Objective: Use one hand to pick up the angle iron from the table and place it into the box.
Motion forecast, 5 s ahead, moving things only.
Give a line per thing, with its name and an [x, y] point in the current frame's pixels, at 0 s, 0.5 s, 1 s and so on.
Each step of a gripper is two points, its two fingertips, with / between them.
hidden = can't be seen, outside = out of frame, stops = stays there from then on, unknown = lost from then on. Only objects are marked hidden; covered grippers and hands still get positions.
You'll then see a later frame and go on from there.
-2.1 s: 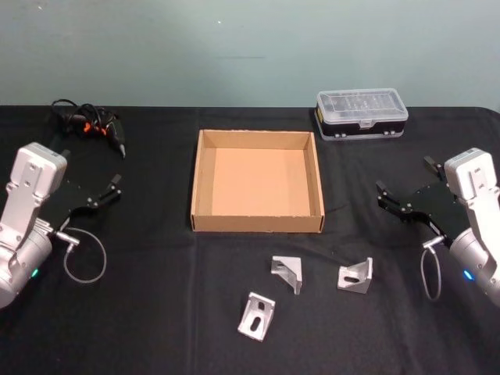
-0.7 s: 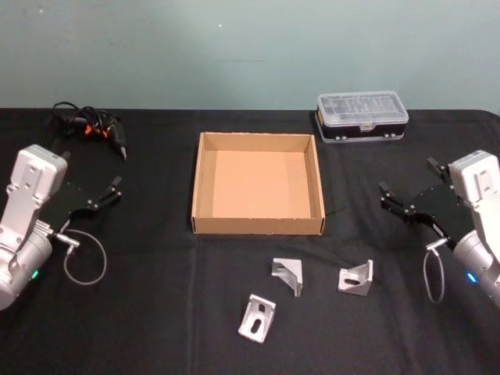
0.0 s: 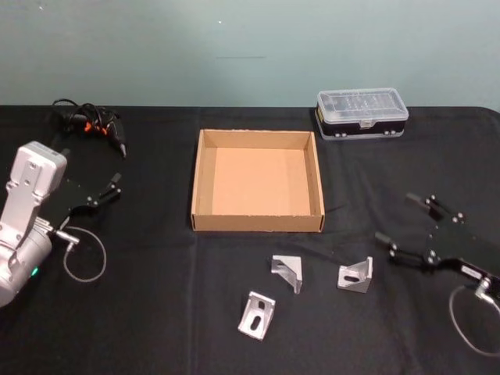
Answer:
silver metal angle bracket: [356, 277] [356, 277] [356, 277] [356, 278] [356, 279] [355, 271] [342, 235] [314, 201] [285, 167] [278, 168] [277, 176]
robot's right gripper: [380, 239]/[409, 202] [367, 296]/[383, 249] [352, 297]/[369, 255] [347, 291]/[364, 251] [349, 284]/[361, 258] [351, 280]/[360, 261] [336, 234]/[347, 215] [294, 181]/[308, 167] [275, 159]/[288, 148] [267, 173]/[280, 163] [264, 174]/[283, 159]

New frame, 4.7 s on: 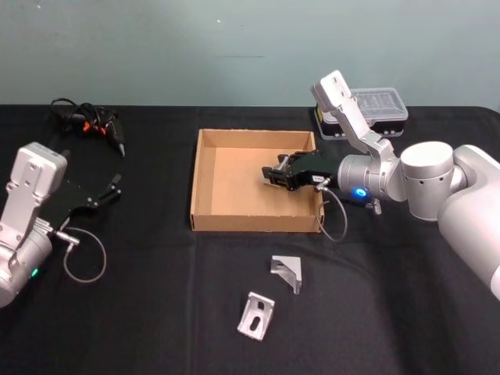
silver metal angle bracket: [288, 272] [288, 272] [288, 272] [288, 272] [288, 272] [288, 272] [288, 272] [288, 272] [288, 273] [286, 270] [281, 240]
robot's right gripper: [267, 172]/[280, 161] [262, 176]/[286, 157] [259, 178]/[287, 153] [281, 215]/[307, 180] [305, 286]/[325, 240] [296, 305]/[314, 261] [287, 299]/[305, 257] [279, 297]/[296, 255] [280, 293]/[294, 259] [283, 286]/[292, 264] [280, 279]/[289, 257]

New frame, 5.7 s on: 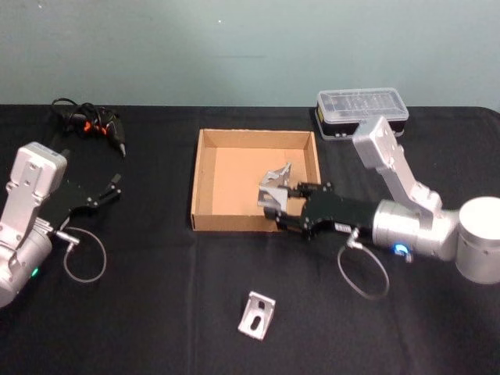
silver metal angle bracket: [273, 198] [258, 173] [245, 170] [239, 178] [244, 191] stops
robot's right gripper: [267, 208]/[279, 190] [250, 183]/[263, 168] [239, 182]/[251, 167] [233, 188]/[245, 173] [231, 190]/[247, 169] [229, 192]/[252, 162] [246, 220]/[268, 184] [257, 281]/[279, 238] [253, 322]/[273, 274] [249, 322]/[270, 276] [249, 318]/[268, 278]

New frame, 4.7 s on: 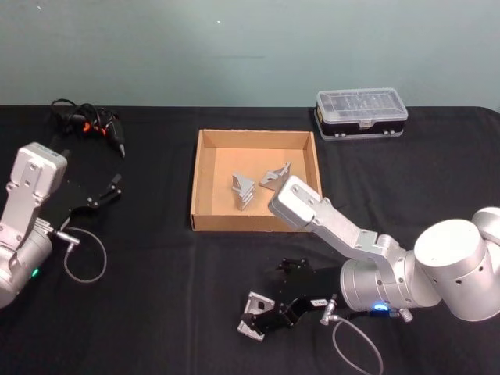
silver metal angle bracket: [257, 316] [257, 316] [257, 315] [257, 315] [263, 252] [267, 178] [259, 155] [257, 157] [256, 158] stops
robot's right gripper: [248, 321]/[269, 275] [251, 313]/[266, 282] [258, 303]/[262, 292] [260, 299]/[262, 295] [269, 235]/[272, 231] [275, 156]/[278, 153] [263, 139]/[266, 137] [263, 139]/[266, 137] [260, 146]/[262, 143] [256, 148]/[263, 141] [249, 154]/[270, 135]

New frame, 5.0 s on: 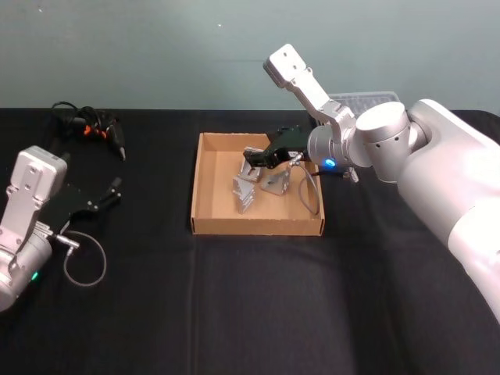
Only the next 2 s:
robot's right gripper: [249, 154]/[270, 135] [245, 159]/[274, 132] [256, 182]/[286, 152] [269, 190]/[306, 161] [292, 172]/[336, 150]

